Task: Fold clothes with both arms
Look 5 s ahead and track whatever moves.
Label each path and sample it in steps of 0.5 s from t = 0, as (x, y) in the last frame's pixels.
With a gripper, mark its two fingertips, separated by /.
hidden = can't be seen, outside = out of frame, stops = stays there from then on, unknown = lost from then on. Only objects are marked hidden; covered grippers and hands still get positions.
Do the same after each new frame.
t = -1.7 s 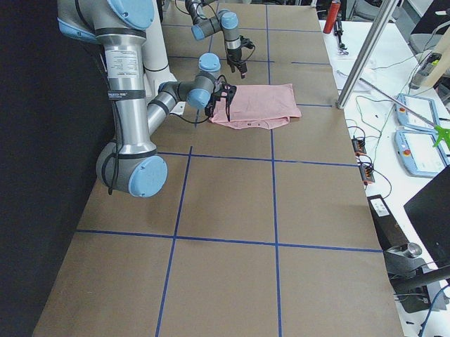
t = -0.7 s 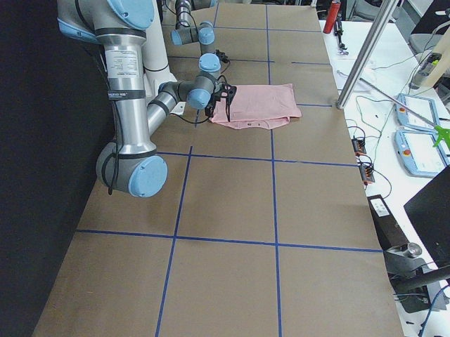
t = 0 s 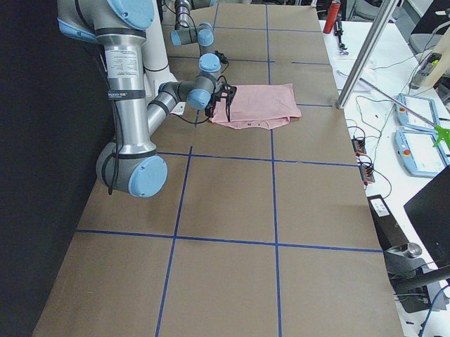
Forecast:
robot's left gripper: (208, 84)/(216, 90) (211, 87)/(212, 89) (211, 84)/(211, 85) (212, 82)/(212, 82) (213, 81)/(213, 81) (214, 80)/(214, 80) (214, 80)/(214, 80) (214, 81)/(214, 81) (214, 81)/(214, 81) (213, 78)/(213, 78) (206, 67)/(206, 68)
robot's right gripper: (218, 102)/(212, 116) (219, 102)/(212, 116) (220, 104)/(213, 118) (224, 110)/(214, 121) (219, 113)/(210, 123) (219, 116)/(210, 126) (219, 117)/(211, 126) (217, 119)/(213, 124) (217, 119)/(216, 120) (217, 112)/(217, 113) (210, 103)/(210, 103)

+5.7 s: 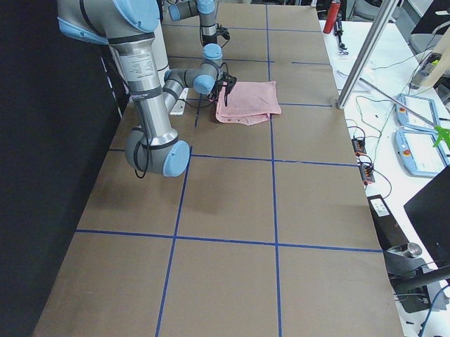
pink shirt: (246, 101) (251, 102) (254, 102) (256, 102) (258, 102) stops
robot's left gripper: (212, 67)/(212, 67) (228, 69)/(229, 70) (238, 70)/(238, 70) (270, 71)/(271, 71) (279, 61)/(286, 66) (284, 49)/(290, 54) (290, 16)/(292, 23) outside outside outside outside/(257, 0)
robot's right gripper: (215, 100)/(215, 100) (236, 98)/(236, 98) (248, 101)/(248, 102) (277, 103)/(276, 104) (295, 104)/(289, 115) (308, 109)/(303, 123) (312, 135)/(313, 150) (293, 173)/(299, 194) (270, 200)/(276, 224) (260, 206)/(264, 230) (256, 209)/(260, 233)

